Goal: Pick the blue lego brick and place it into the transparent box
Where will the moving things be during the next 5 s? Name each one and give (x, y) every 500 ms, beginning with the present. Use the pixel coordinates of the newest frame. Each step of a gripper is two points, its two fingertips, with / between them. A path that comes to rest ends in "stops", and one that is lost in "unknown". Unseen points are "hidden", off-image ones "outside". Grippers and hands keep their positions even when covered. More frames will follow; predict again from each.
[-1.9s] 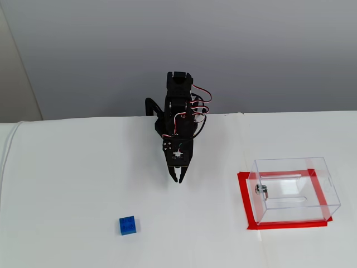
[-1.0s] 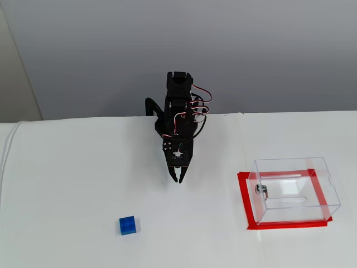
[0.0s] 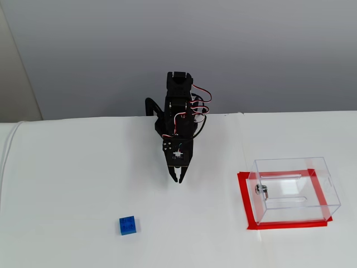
black robot gripper: (177, 181)/(180, 183) (177, 181)/(180, 183) (177, 181)/(180, 183) (177, 181)/(180, 183) (177, 181)/(180, 183) (177, 181)/(180, 183) (177, 181)/(180, 183) (177, 181)/(180, 183) (176, 180)/(180, 181) (148, 174)/(152, 176) (147, 175)/(151, 177)

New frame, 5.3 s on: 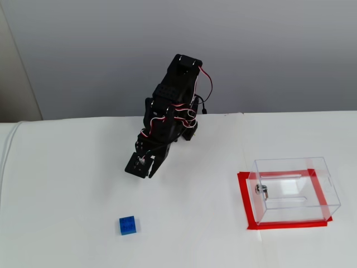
blue lego brick: (128, 226) (128, 226) (128, 226) (128, 226) (128, 226) (128, 226) (128, 226) (128, 226) (129, 227) (130, 218) (131, 201)
black robot gripper: (147, 175)/(150, 178) (141, 194)/(144, 197) (129, 199)/(133, 206) (124, 203)/(129, 216) (122, 210)/(124, 226) (121, 214)/(120, 232) (123, 216)/(120, 235) (125, 218)/(123, 237) (127, 221)/(124, 238) (126, 214)/(128, 228) (124, 200)/(133, 210)

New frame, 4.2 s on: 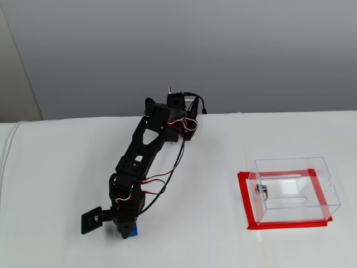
blue lego brick: (129, 228) (131, 211) (132, 194) (133, 178) (197, 173) (261, 169) (303, 168) (306, 170) (293, 189) (283, 201) (283, 202)
black robot gripper: (127, 223)/(125, 238) (125, 208)/(130, 221) (123, 194)/(135, 203) (120, 179)/(141, 185) (190, 178)/(206, 177) (260, 176)/(271, 168) (305, 177)/(312, 164) (309, 179)/(315, 164) (308, 181)/(315, 164) (309, 178)/(315, 165) (312, 170)/(315, 165)

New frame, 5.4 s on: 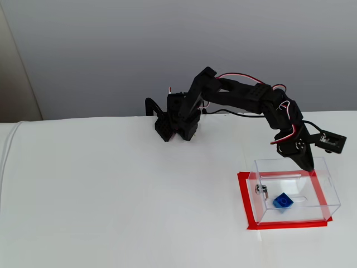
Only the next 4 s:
black robot gripper: (310, 171)/(313, 169) (260, 172)/(263, 171) (212, 169)/(216, 169) (186, 177)/(190, 178) (180, 183)/(184, 184) (179, 182)/(183, 183) stops

